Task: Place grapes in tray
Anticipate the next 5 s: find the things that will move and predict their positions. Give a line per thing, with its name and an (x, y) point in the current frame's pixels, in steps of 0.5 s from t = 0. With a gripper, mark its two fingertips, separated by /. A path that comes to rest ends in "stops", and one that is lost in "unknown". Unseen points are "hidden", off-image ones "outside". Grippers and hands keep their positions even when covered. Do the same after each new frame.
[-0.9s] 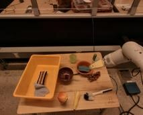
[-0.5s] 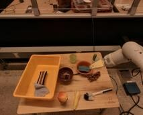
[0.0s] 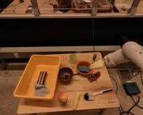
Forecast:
robot's right gripper: (101, 66)/(91, 69) (101, 66)/(91, 69) (101, 66)/(91, 69) (102, 66)/(91, 69) (103, 67)/(90, 71) (104, 67)/(91, 71) (104, 70)/(91, 72) (105, 72)/(91, 73) (106, 73)/(92, 73) (107, 74)/(94, 72) (106, 74)/(92, 73)

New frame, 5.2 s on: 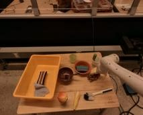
bunch of dark red grapes: (94, 77) (94, 78) (93, 78) (94, 73) (96, 64) (97, 56) (95, 52) (90, 51) (75, 51) (58, 56) (43, 62)
terracotta bowl: (83, 68) (80, 66) stops
blue sponge: (82, 68) (80, 67) stops
robot's right gripper: (104, 75)/(91, 74) (98, 77)/(88, 76) (94, 77)/(92, 76) (95, 75)/(94, 75) (98, 65)/(97, 65) (97, 54)/(97, 54) (96, 50)/(95, 50) (92, 49)/(91, 49) (75, 49)/(75, 49) (58, 53)/(57, 54) (41, 60)/(39, 62)

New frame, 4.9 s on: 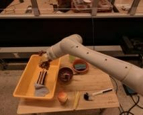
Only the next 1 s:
bunch of dark red grapes: (44, 61) (36, 67) (45, 68)
robot's right gripper: (44, 59)/(43, 60) (39, 63)/(31, 69) (50, 64)/(36, 70)

